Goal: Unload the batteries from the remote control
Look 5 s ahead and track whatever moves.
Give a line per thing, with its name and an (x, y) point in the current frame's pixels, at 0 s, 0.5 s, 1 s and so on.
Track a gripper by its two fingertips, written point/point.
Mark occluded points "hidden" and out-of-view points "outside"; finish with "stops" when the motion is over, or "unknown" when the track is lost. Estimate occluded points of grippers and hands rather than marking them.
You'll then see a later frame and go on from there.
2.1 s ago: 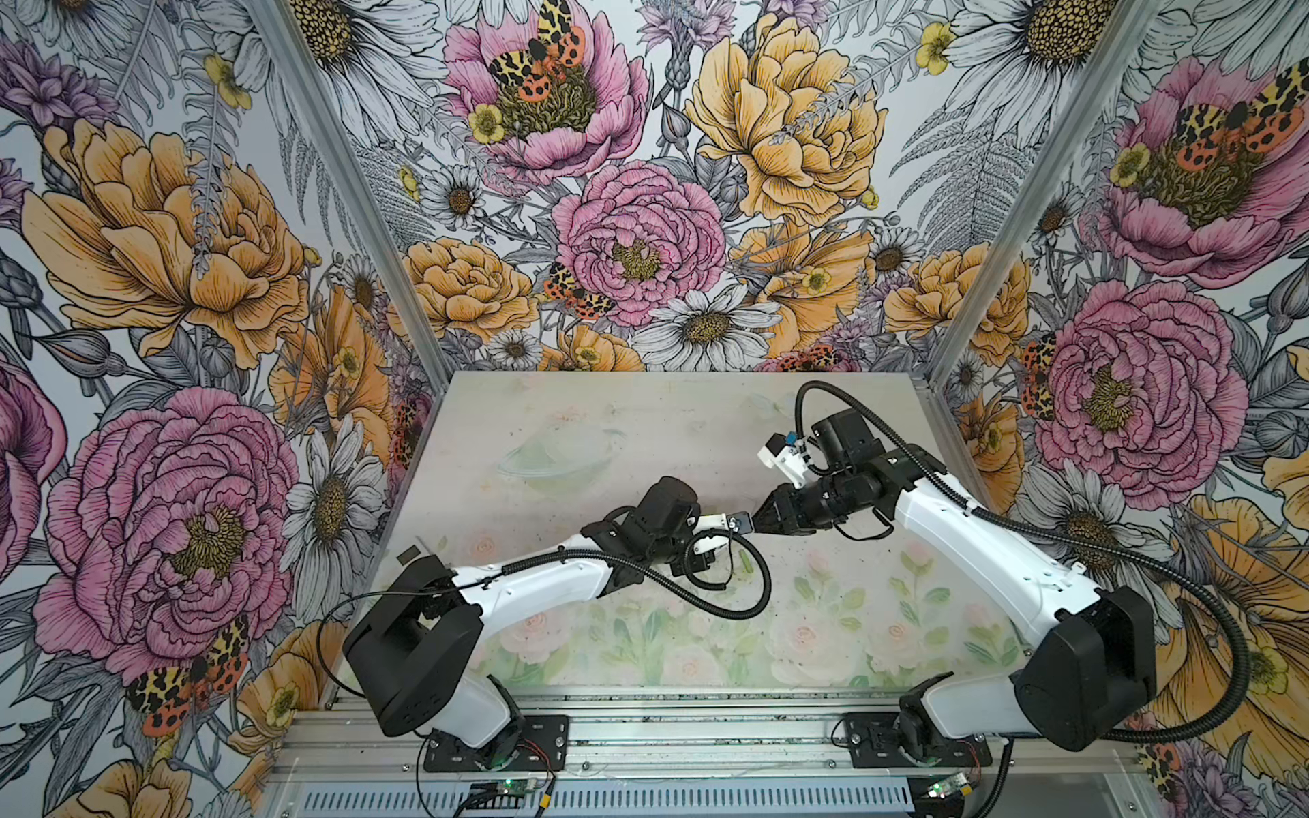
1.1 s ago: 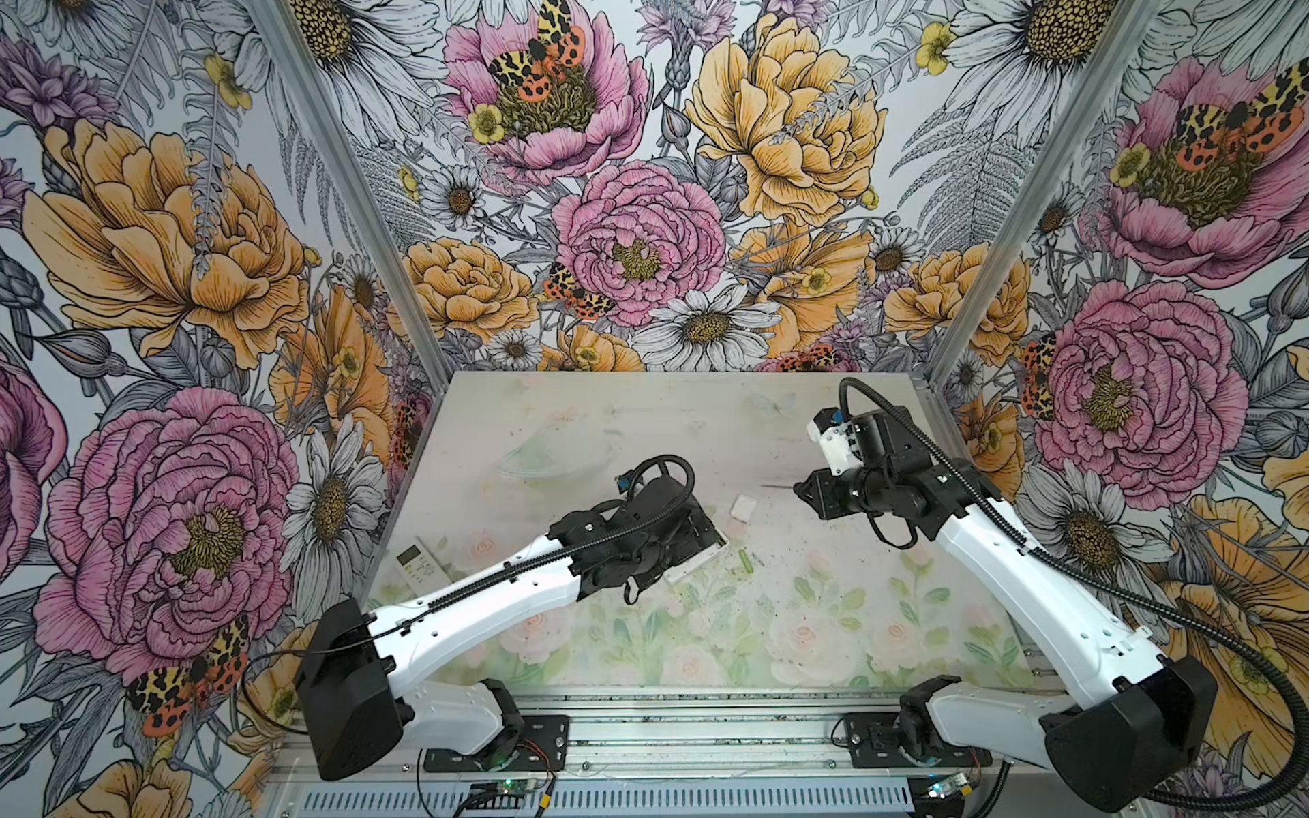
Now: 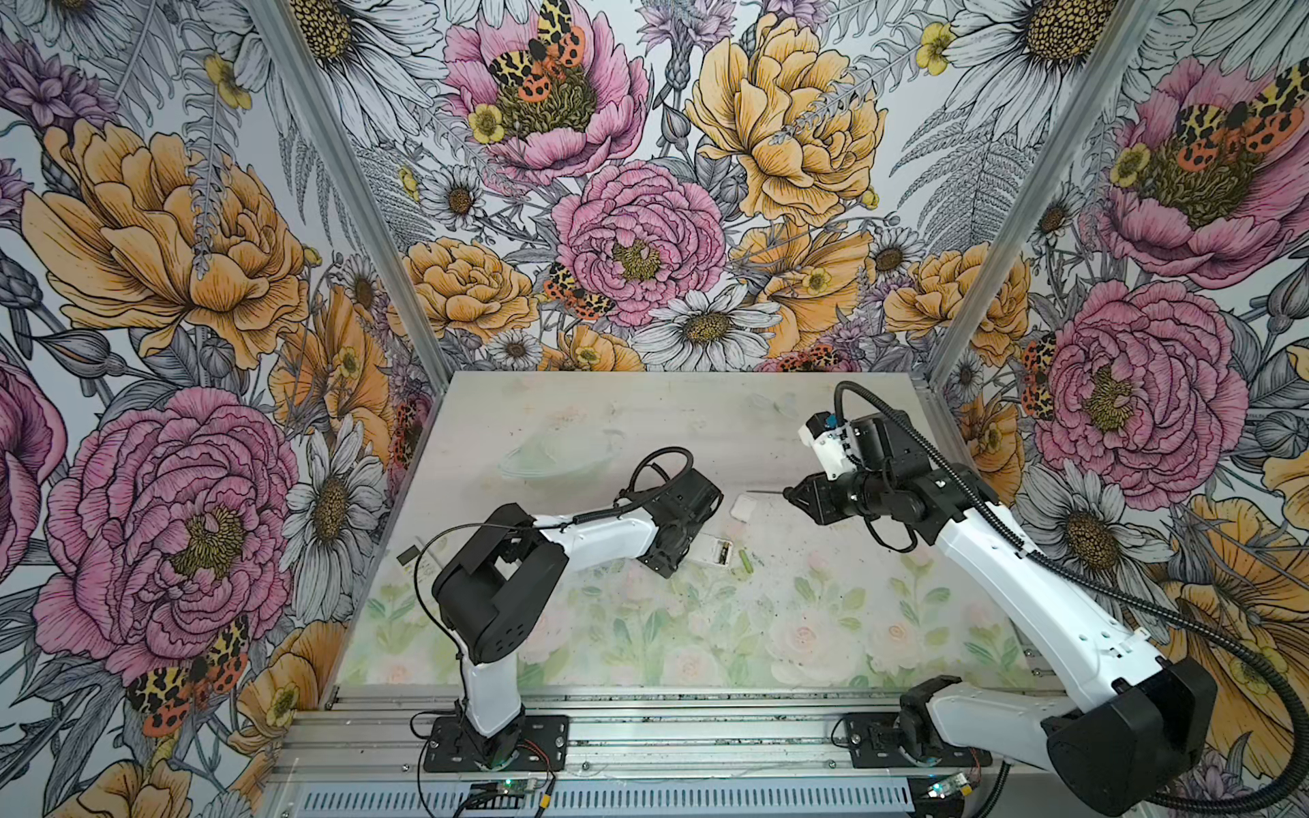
small black battery: (722, 552) (718, 560) (718, 560) (708, 564) (704, 571) stops
black-handled screwdriver: (787, 493) (785, 497) (787, 501) (785, 507) (766, 558) (756, 585) stops
robot's left gripper: (666, 556)/(693, 514) (681, 541)/(720, 516) (680, 541)/(722, 531) (683, 536)/(712, 531) (692, 530)/(719, 536) (705, 542)/(732, 553) stops
robot's right gripper: (790, 497)/(798, 495) (789, 501)/(798, 498) (790, 506)/(798, 504) (788, 512)/(797, 510) (770, 570)/(776, 564) (767, 593)/(772, 583) (758, 585)/(763, 575) stops

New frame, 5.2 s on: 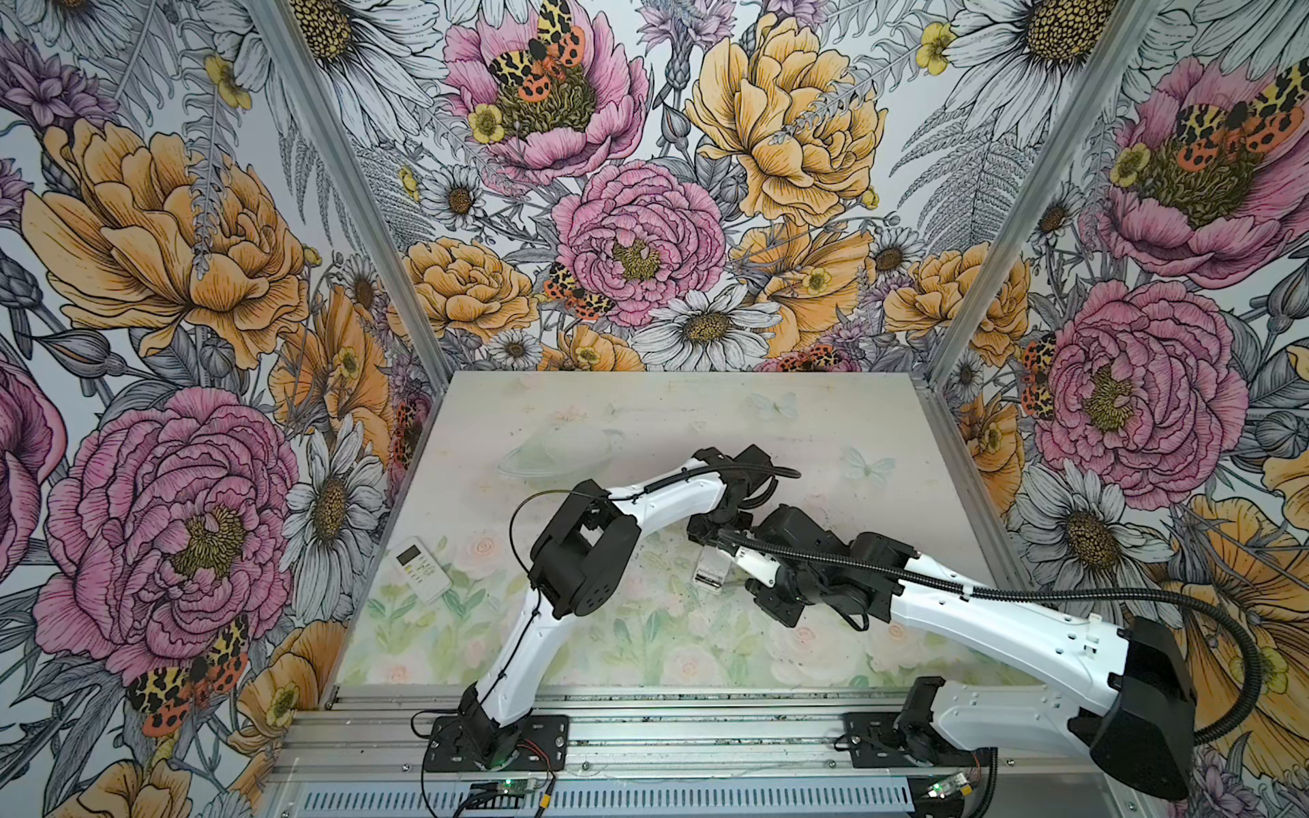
small black battery: (708, 581) (708, 581) (708, 581) (708, 581) (706, 581) (704, 579) (704, 579) (695, 581) (675, 587) (628, 587) (603, 587)
black-handled screwdriver: (749, 583) (746, 580) (743, 577) (738, 575) (748, 588) (746, 586) (747, 575) (752, 566) (761, 560) (765, 550) (761, 542)
robot's left gripper: (709, 545)/(735, 552) (709, 545)/(735, 552) (709, 545)/(735, 553) (709, 545)/(735, 553) (710, 545)/(736, 553) (711, 545)/(736, 553) (710, 545)/(736, 551) (712, 542)/(737, 547) (718, 544)/(744, 547) (689, 526)/(736, 532) (611, 525)/(654, 515)
robot's right gripper: (754, 591)/(759, 581) (753, 592)/(758, 582) (742, 584)/(747, 574) (736, 579)/(741, 569) (746, 594)/(752, 585) (733, 585)/(741, 577) (731, 572)/(739, 564) (738, 560)/(747, 555) (745, 558)/(753, 553) (755, 551)/(763, 547) (750, 542)/(759, 538)

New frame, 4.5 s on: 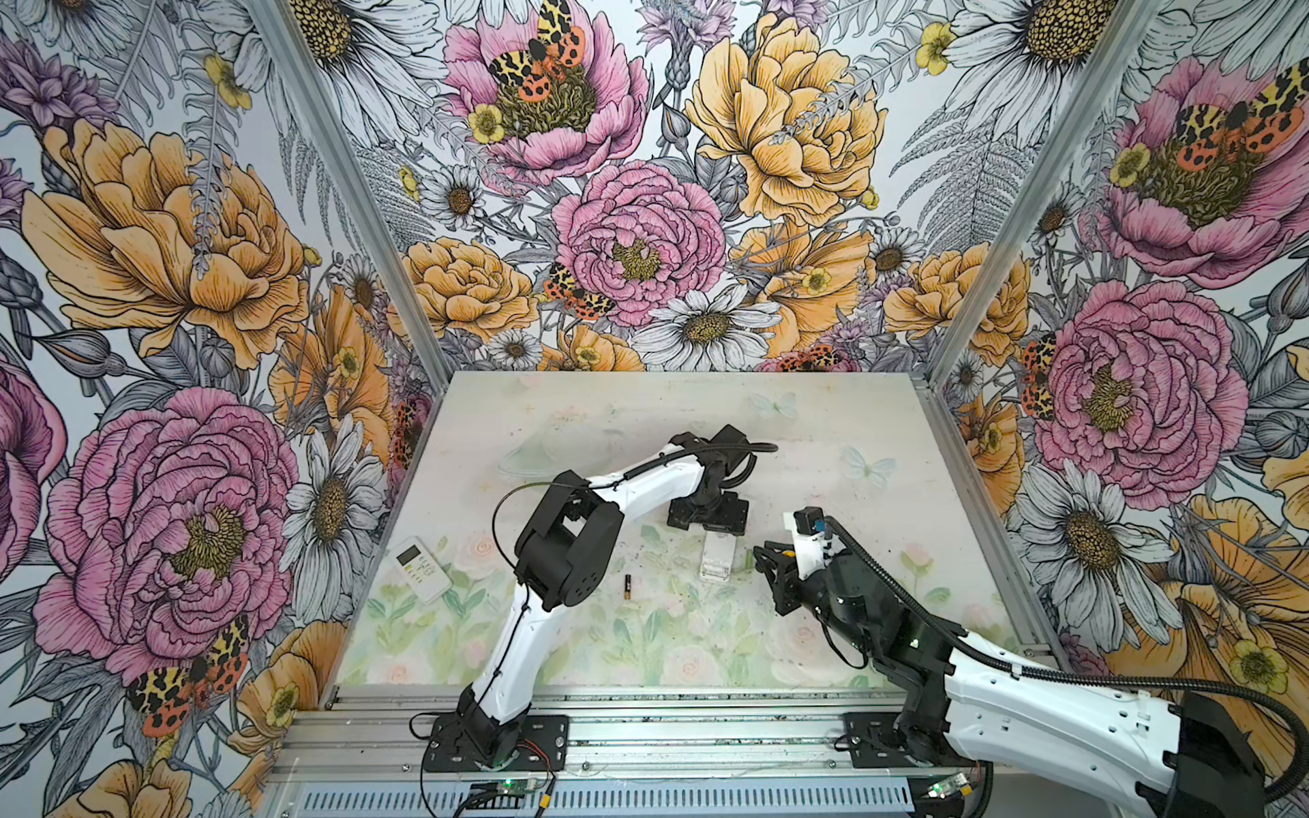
black-handled screwdriver: (765, 550) (761, 542) (761, 535) (781, 531) (802, 517) (810, 502) (795, 488) stops
robot's left gripper: (689, 526)/(736, 532) (611, 525)/(655, 515) (576, 585)/(577, 584) (584, 570)/(603, 562) (612, 471)/(655, 457) (574, 477)/(624, 456) (488, 523)/(537, 489) (402, 569)/(449, 530) (400, 588)/(444, 552) (418, 586)/(444, 564) (488, 536)/(509, 515)
robot's right gripper: (755, 551)/(763, 547) (750, 542)/(759, 538) (751, 533)/(760, 529) (784, 523)/(793, 522) (815, 495)/(825, 498) (816, 475)/(826, 480) (828, 452)/(859, 464) (787, 463)/(822, 477) (772, 463)/(806, 475) (757, 460)/(788, 472) (661, 490)/(689, 493)

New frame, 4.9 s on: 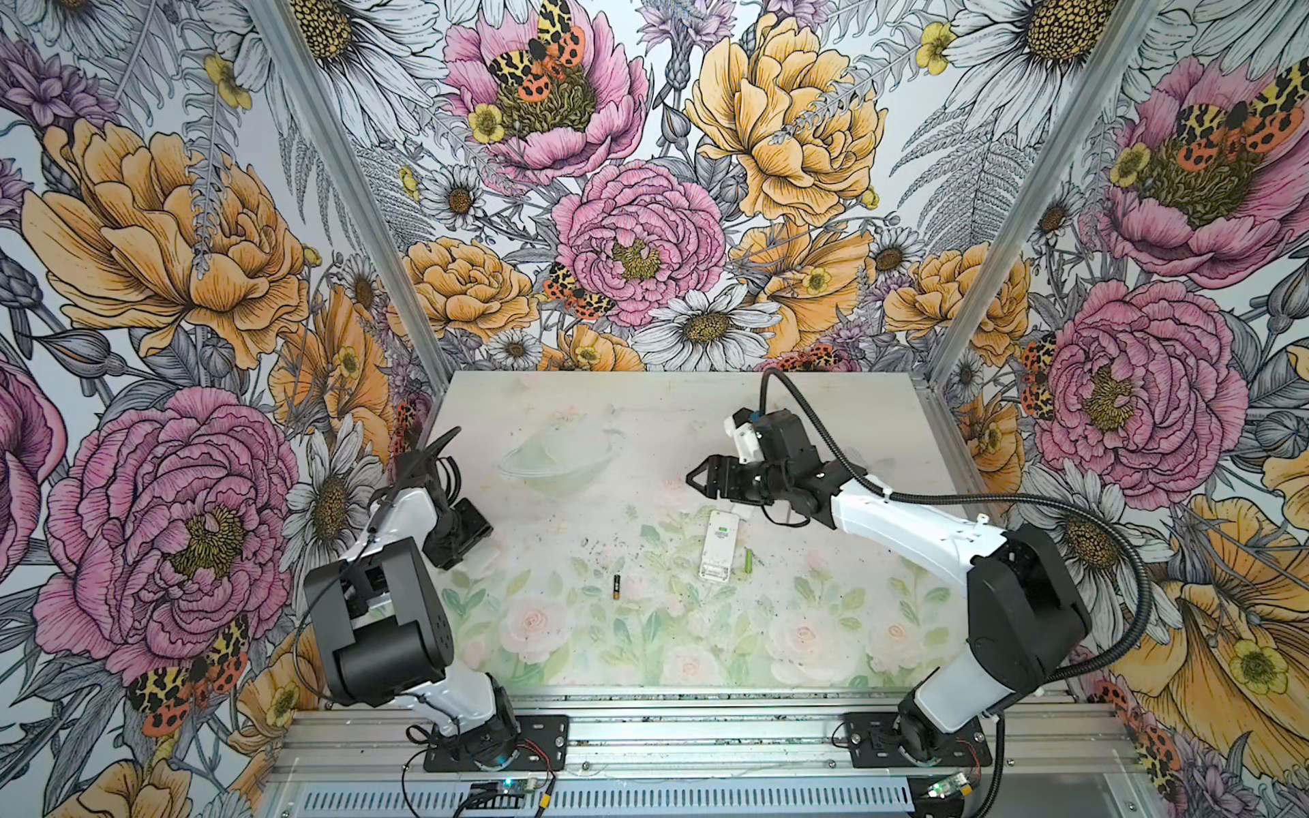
white battery cover: hidden hidden hidden hidden hidden hidden (646, 466) (654, 466) (655, 467) (654, 469) (661, 495)
robot's left gripper: (464, 556)/(487, 535) (577, 492)/(594, 470) (607, 480)/(621, 456) (615, 470)/(633, 423) (651, 454)/(667, 404) (667, 450)/(670, 442) (608, 432)/(610, 426) (621, 425)/(624, 420) (621, 431)/(624, 426) stops
robot's right gripper: (687, 479)/(716, 485) (610, 508)/(634, 505) (609, 486)/(618, 484) (652, 477)/(657, 473) (711, 471)/(716, 464) (703, 475)/(707, 464) (682, 499)/(713, 473) (661, 454)/(677, 471) (661, 465)/(667, 474) (662, 478)/(671, 490) (666, 473)/(675, 486)

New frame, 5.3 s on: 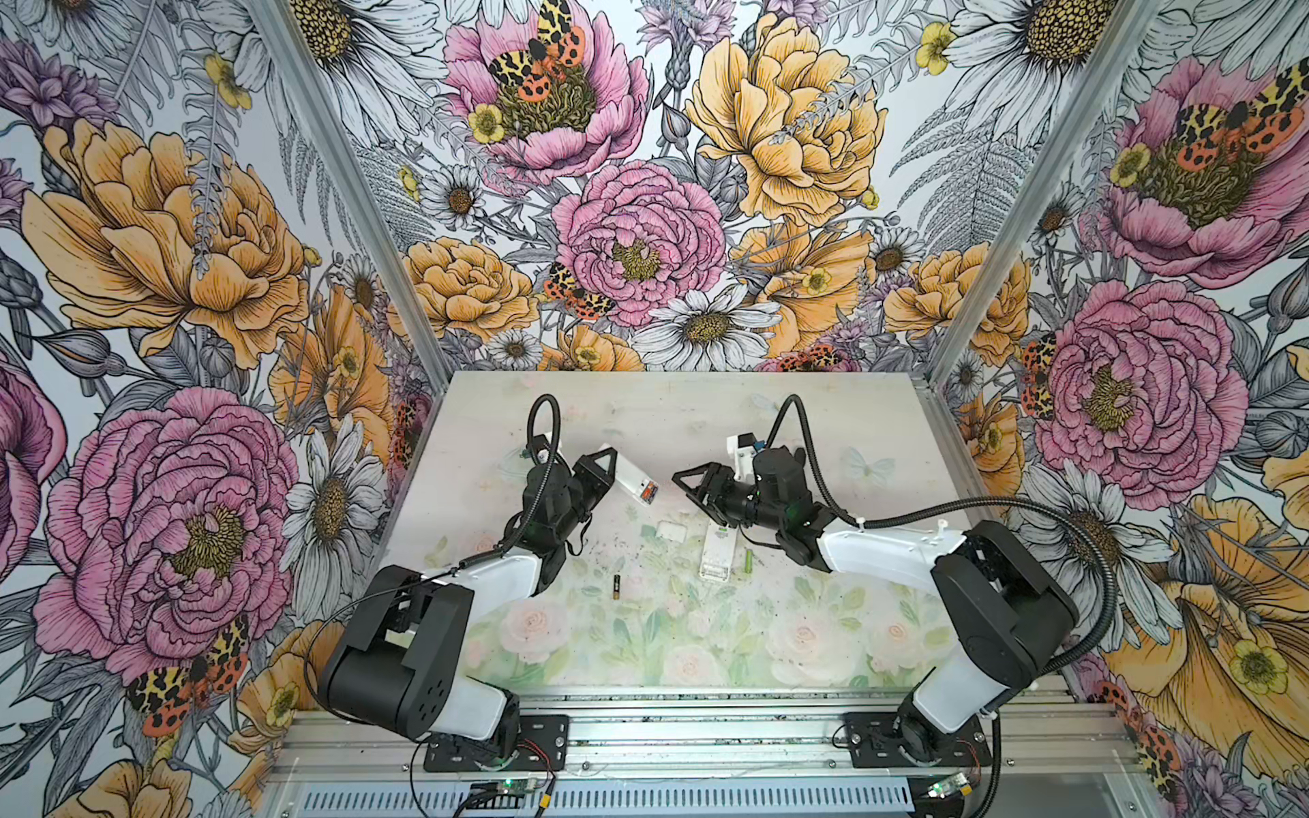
white remote control with display: (628, 476) (595, 519) (597, 525) (599, 530) (599, 532) (599, 532) hidden hidden hidden hidden (599, 532)
black-handled screwdriver: hidden (792, 485) (792, 485) (793, 485) (792, 481) (801, 490) (808, 480) (806, 482) (793, 472) (771, 461) (760, 466)
robot's left gripper: (610, 457)/(614, 452) (573, 505)/(576, 499) (573, 519)/(581, 486) (556, 520)/(572, 479) (546, 529)/(575, 490) (705, 463)/(750, 470) (777, 490)/(805, 506) (785, 508)/(793, 512) (780, 498)/(781, 499) (738, 475)/(739, 477) (723, 488)/(724, 491)
robot's right gripper: (676, 475)/(689, 490) (796, 471)/(824, 486) (790, 467)/(816, 478) (787, 473)/(812, 484) (795, 457)/(805, 462) (812, 468)/(822, 474) (819, 456)/(828, 465) (817, 456)/(826, 465) (816, 447)/(825, 457) (834, 388)/(848, 413) (790, 417)/(798, 438)

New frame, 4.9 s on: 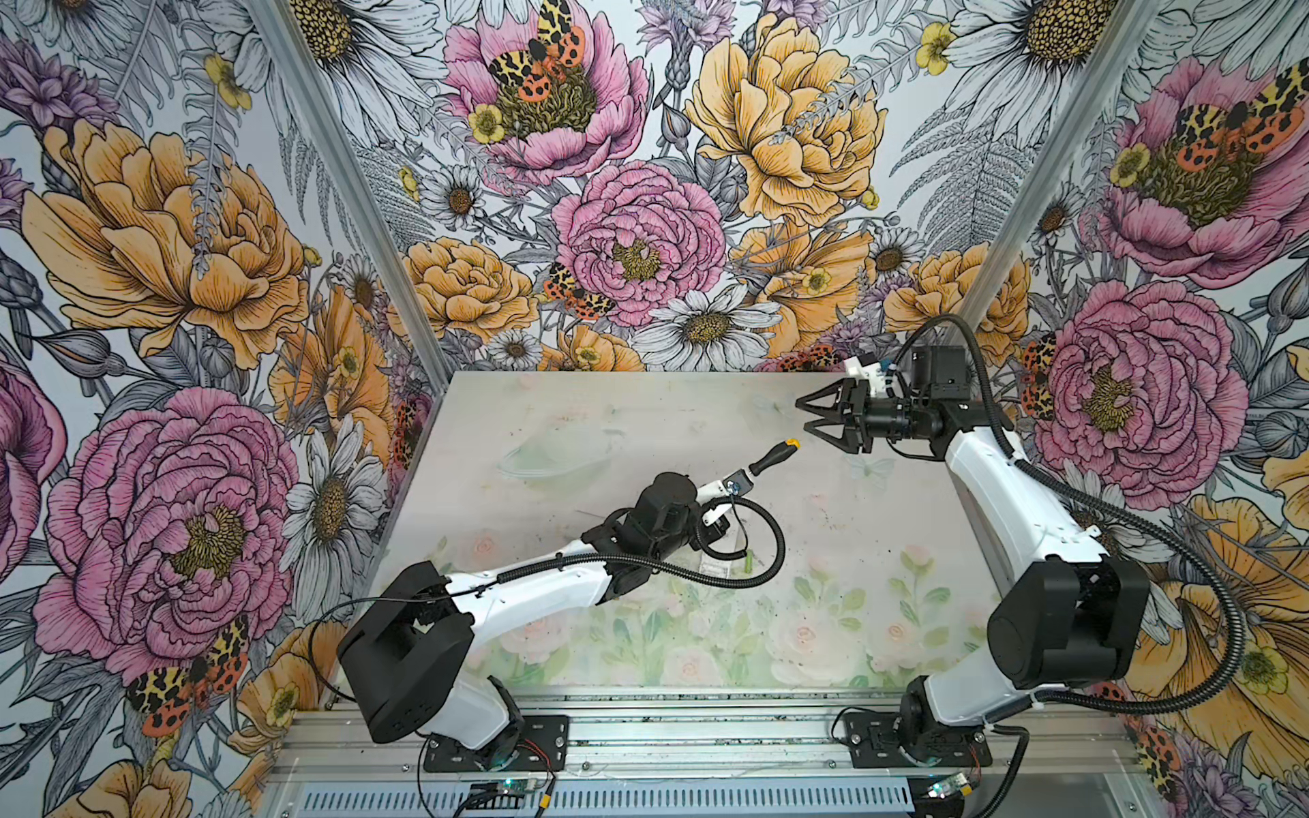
black-handled screwdriver: (759, 466) (763, 464) (775, 470) (778, 477) (785, 483) (787, 491) (791, 493) (798, 490) (797, 488) (785, 487) (785, 487)
robot's left gripper: (724, 487)/(726, 490) (725, 483)/(726, 485) (733, 488)/(734, 490) (738, 492)/(738, 494) (730, 473)/(744, 501) (575, 431)/(633, 434) (549, 512)/(594, 483) (575, 483)/(627, 481) (611, 462)/(649, 505) (742, 473)/(760, 520) (749, 469)/(758, 493)
robot's right gripper: (797, 404)/(805, 426) (791, 446)/(802, 465) (778, 461)/(788, 478) (770, 469)/(779, 482) (774, 478)/(778, 483) (811, 480)/(818, 483) (802, 490)/(810, 493) (806, 484)/(811, 491) (802, 485)/(807, 493) (790, 481)/(795, 489) (789, 483)/(793, 491)

